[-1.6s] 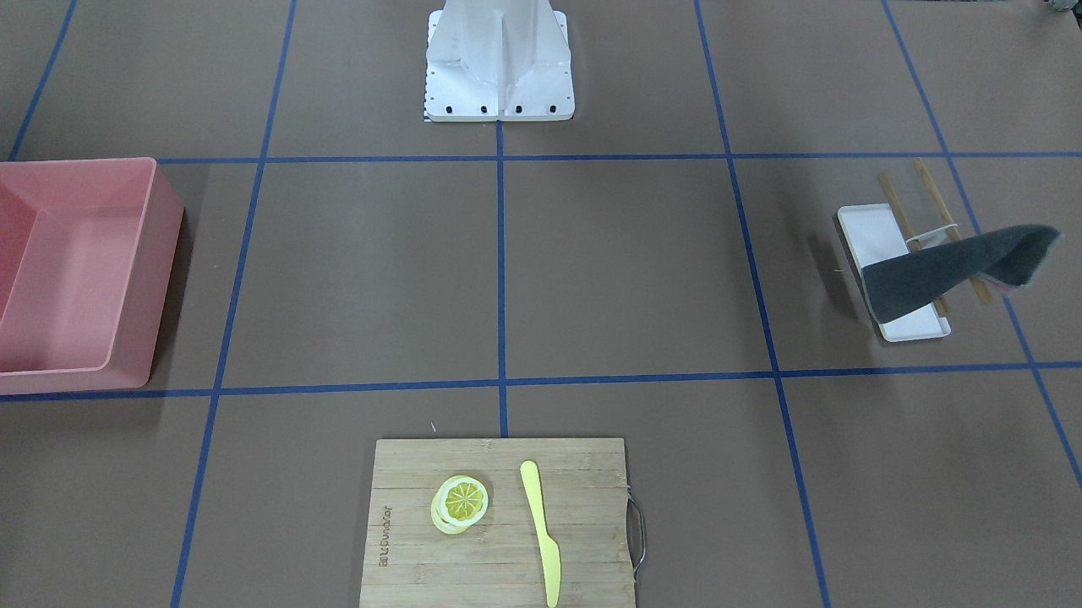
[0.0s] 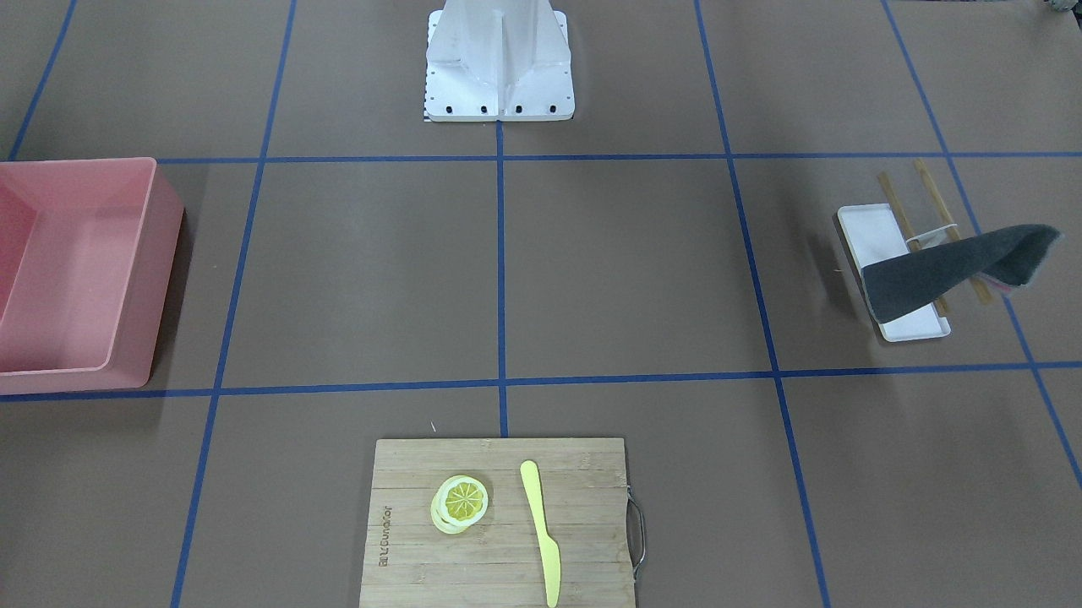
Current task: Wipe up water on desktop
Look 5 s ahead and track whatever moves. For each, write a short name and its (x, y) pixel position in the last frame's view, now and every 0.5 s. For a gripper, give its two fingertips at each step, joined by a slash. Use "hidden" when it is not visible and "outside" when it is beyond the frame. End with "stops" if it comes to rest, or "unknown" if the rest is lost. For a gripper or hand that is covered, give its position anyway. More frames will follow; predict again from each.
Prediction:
dark gray cloth: (955, 270) (955, 270) (955, 270) (955, 270) (955, 270) (955, 270) (955, 270) (959, 270) (953, 273) (923, 282) (893, 290)
robot's left gripper: outside outside outside outside outside/(1045, 252) (1054, 249)/(1009, 258) (1027, 259)/(1012, 261) (1018, 261)/(1017, 261) (1041, 261)/(1040, 262) outside (1004, 270)/(1004, 271)

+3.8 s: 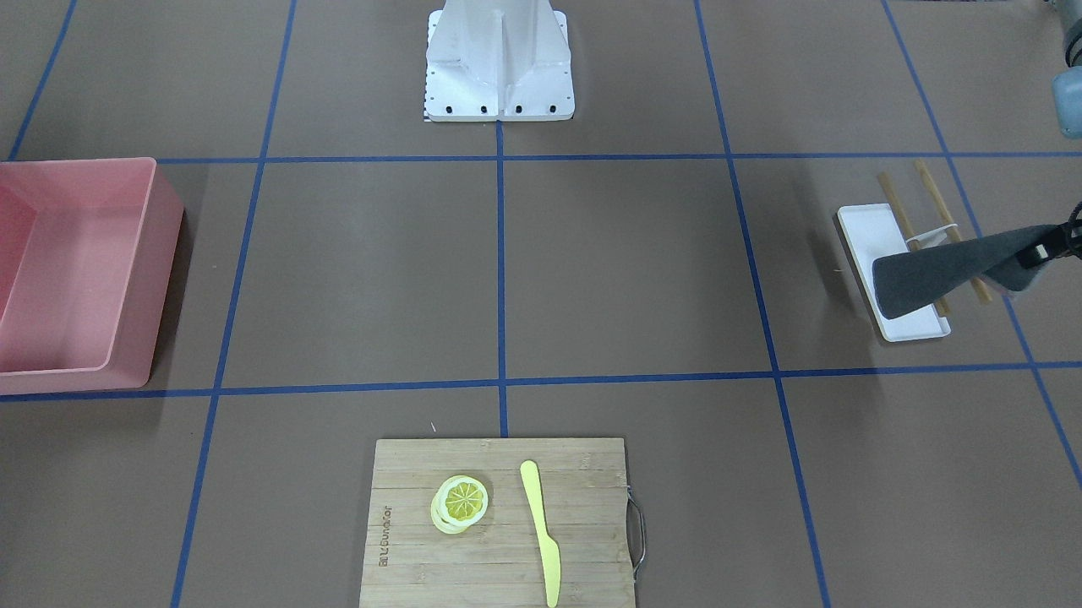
dark gray cloth: (964, 270) (934, 279) (904, 287) (858, 292) (737, 282) (634, 275) (551, 272) (481, 266) (462, 251) (442, 237) (441, 236)
robot's left gripper: (1024, 261)/(1023, 262) outside/(1080, 256) (1054, 262)/(1054, 263) (909, 271)/(908, 272) (785, 255)/(784, 256) (674, 255)/(673, 256) (585, 254)/(584, 254) (503, 215)/(501, 215) (470, 192)/(468, 192) stops
robot's right gripper: outside outside outside outside (217, 258)/(146, 322) (332, 218)/(275, 284) (423, 195)/(378, 257) (448, 190)/(407, 249) (450, 192)/(411, 248) (445, 195)/(410, 246) (437, 210)/(422, 234)

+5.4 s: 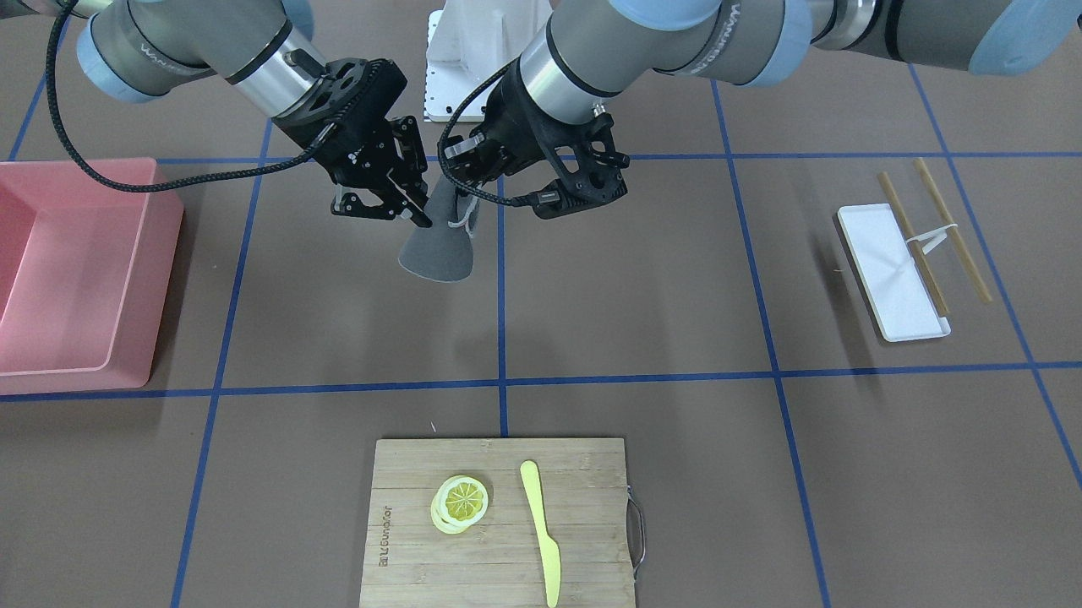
dark gray cloth: (441, 236) (434, 244) (422, 248) (398, 243) (337, 256) (271, 280) (228, 305) (237, 313) (260, 317) (311, 289) (369, 252)
robot's left gripper: (464, 188)/(462, 188) (463, 189)/(460, 189) (494, 192)/(442, 201) (554, 203)/(487, 209) (729, 255)/(660, 228) (830, 298)/(756, 280) (952, 326)/(870, 315) (1034, 324)/(946, 315) outside/(1007, 309) outside/(1065, 287) outside
robot's right gripper: (435, 216)/(428, 226) (427, 222)/(426, 223) (417, 222)/(416, 223) (386, 216)/(385, 217) (308, 226)/(307, 227) (240, 239)/(239, 240) (189, 275)/(187, 276) (188, 307)/(187, 307) (251, 290)/(250, 291) (316, 264)/(315, 264) (395, 224)/(394, 225)

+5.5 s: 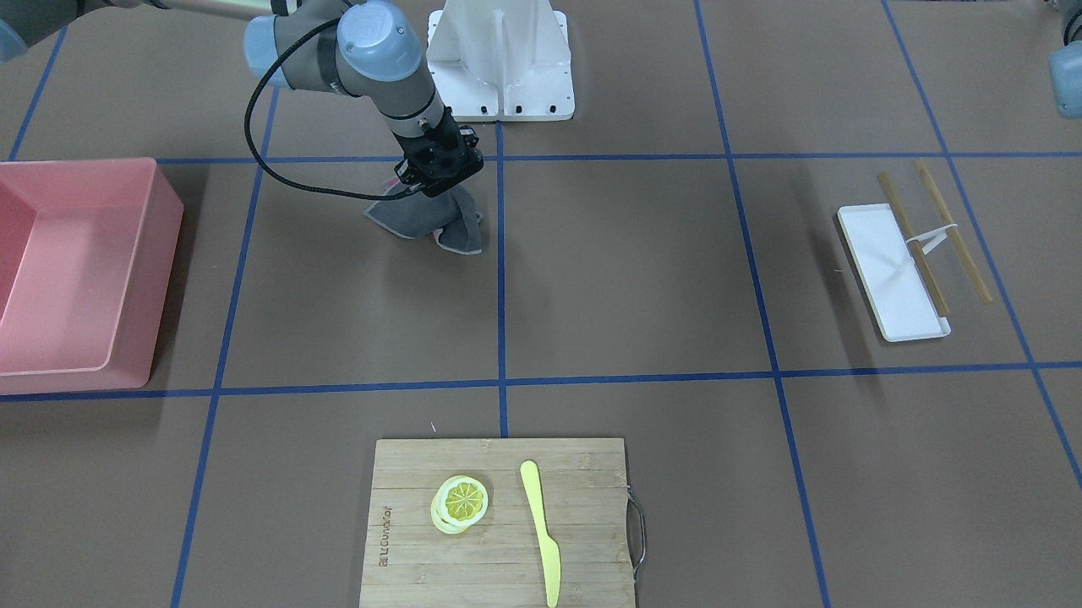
dark gray cloth: (429, 215) (483, 203) (468, 230) (443, 263) (405, 295) (339, 324) (283, 343) (245, 343) (258, 330) (305, 305) (360, 276)
robot's right gripper: (453, 185)/(452, 186) (478, 170)/(476, 171) (475, 194)/(474, 195) (434, 241)/(433, 241) (364, 292)/(363, 292) (294, 325)/(292, 325) (250, 337)/(248, 337) (221, 319)/(220, 319) (215, 298)/(214, 298) (288, 269)/(287, 270) (389, 239)/(388, 239)

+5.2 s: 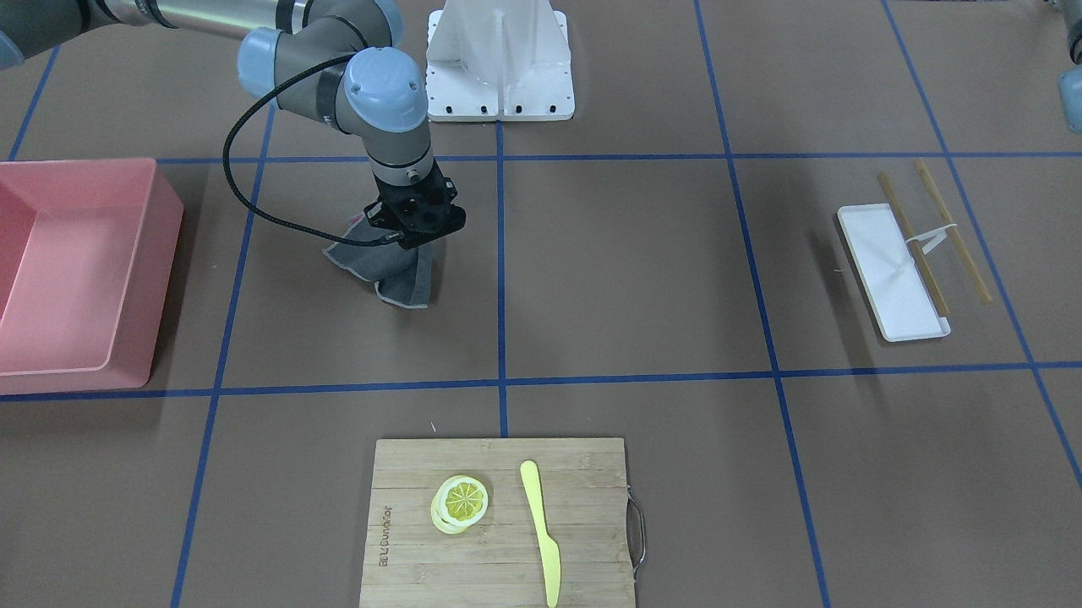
dark gray cloth: (386, 262) (362, 296) (333, 333) (295, 378) (179, 335) (67, 287) (16, 269) (51, 299) (73, 314) stops
robot's right gripper: (418, 232)/(417, 232) (419, 253)/(418, 254) (329, 328)/(327, 328) (274, 351)/(272, 352) (214, 303)/(213, 303) outside outside outside outside outside outside

